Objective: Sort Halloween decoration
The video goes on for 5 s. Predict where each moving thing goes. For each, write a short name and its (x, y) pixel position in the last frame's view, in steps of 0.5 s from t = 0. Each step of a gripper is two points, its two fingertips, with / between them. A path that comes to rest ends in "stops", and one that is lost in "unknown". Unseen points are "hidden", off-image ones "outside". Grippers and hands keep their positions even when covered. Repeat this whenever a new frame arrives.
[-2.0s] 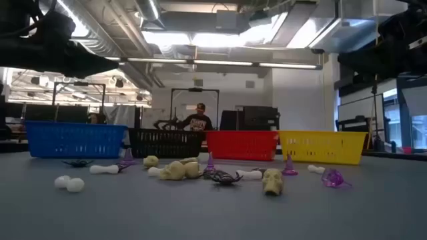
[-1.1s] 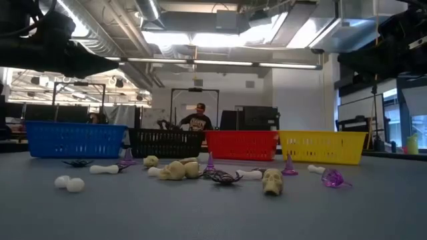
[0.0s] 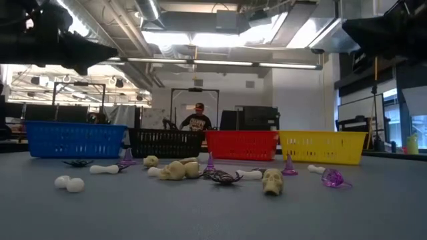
robot's left gripper: (117, 50)/(117, 50) (116, 45)/(115, 43) stops
robot's right gripper: (346, 22)/(344, 25) outside/(326, 5) outside/(279, 11) (297, 64)/(282, 82) (297, 124)/(282, 128) (295, 151)/(278, 151) (294, 161)/(283, 160) (291, 160)/(284, 160) (290, 160)/(284, 160) (290, 167)/(285, 166) (284, 170)/(283, 170)

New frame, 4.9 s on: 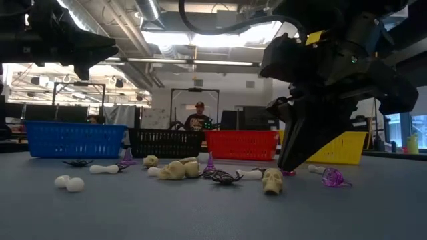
purple witch hat: (288, 166) (288, 139) (301, 131) (313, 123) (321, 119) hidden hidden hidden hidden hidden hidden
robot's right gripper: (284, 170)/(283, 170) (287, 140)/(286, 140) (297, 85)/(297, 85) (323, 99)/(322, 98) (319, 131)/(318, 130) (316, 129)/(313, 127) (279, 76)/(282, 85) (284, 73)/(293, 85) (302, 144)/(315, 149) (305, 165)/(318, 167) (311, 175)/(316, 176)

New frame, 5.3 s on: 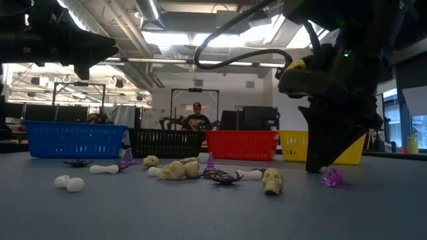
white toy bone: (318, 169) (317, 169) (280, 141) (242, 114) (235, 113) (235, 119) hidden hidden hidden hidden hidden
robot's left gripper: (117, 48)/(115, 42) (117, 48)/(115, 42) (117, 48)/(115, 41) (113, 35)/(107, 27) (107, 22)/(99, 13) (124, 23)/(116, 15) (138, 38)/(131, 30) (136, 88)/(130, 81) (131, 131)/(127, 128) (135, 145)/(132, 144) (133, 151)/(130, 151)
robot's right gripper: (314, 178)/(316, 178) (312, 169)/(312, 169) (233, 95)/(234, 95) (232, 109)/(232, 109) (231, 120)/(231, 120) (231, 120)/(231, 120) (229, 120)/(233, 120) (232, 97)/(234, 98) (236, 68)/(235, 70) (238, 62)/(236, 64) (238, 62)/(236, 64)

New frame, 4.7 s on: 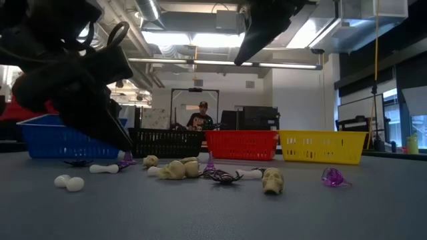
purple witch hat: (128, 157) (128, 157) (135, 150) (151, 133) (167, 115) (223, 51) (252, 51) (291, 81) hidden hidden hidden
robot's left gripper: (134, 150)/(130, 149) (133, 151)/(130, 151) (133, 152)/(132, 152) (132, 152)/(132, 152) (173, 106)/(173, 106) (226, 41)/(226, 41) (252, 45)/(252, 45) (290, 76)/(290, 76) (287, 98)/(287, 98) (283, 101)/(288, 100) (269, 64)/(272, 60)
robot's right gripper: (238, 62)/(236, 64) (238, 62)/(236, 64) (238, 62)/(236, 64) (238, 63)/(237, 65) (246, 48)/(244, 51) (259, 13)/(257, 18) (262, 0)/(260, 6) outside/(259, 5) outside/(259, 4) outside/(259, 4) outside

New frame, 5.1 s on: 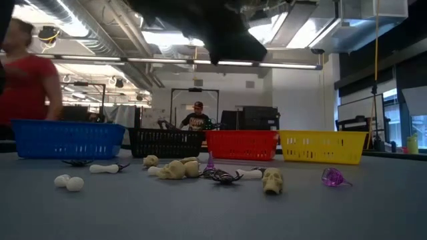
robot's left gripper: (263, 54)/(265, 50) (165, 63)/(159, 55) (121, 86)/(106, 76) (81, 145)/(61, 144) (96, 148)/(78, 148) (89, 155)/(71, 157) (94, 156)/(76, 157) (89, 170)/(70, 174) (84, 171)/(72, 173) (84, 160)/(78, 161) (76, 160)/(73, 160)
robot's right gripper: outside (254, 4)/(252, 13) (251, 12)/(250, 21) stops

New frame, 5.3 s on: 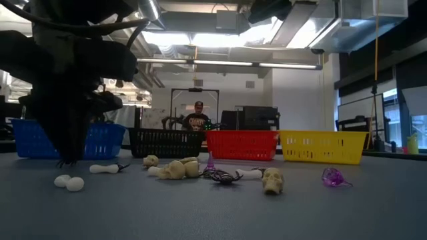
black toy spider: (69, 161) (104, 130) (170, 105) (182, 111) hidden hidden hidden hidden hidden hidden hidden
robot's left gripper: (74, 159)/(73, 159) (103, 131)/(103, 131) (184, 94)/(184, 94) (185, 109)/(185, 109) (181, 112)/(181, 112) (182, 111)/(182, 110) (175, 103)/(174, 97) (158, 100)/(166, 90) (149, 126)/(158, 120) (149, 151)/(160, 147) (150, 153)/(161, 149)
robot's right gripper: (252, 13)/(250, 21) (252, 13)/(250, 22) (277, 25)/(273, 31) (282, 39)/(278, 42) (267, 35)/(264, 39) stops

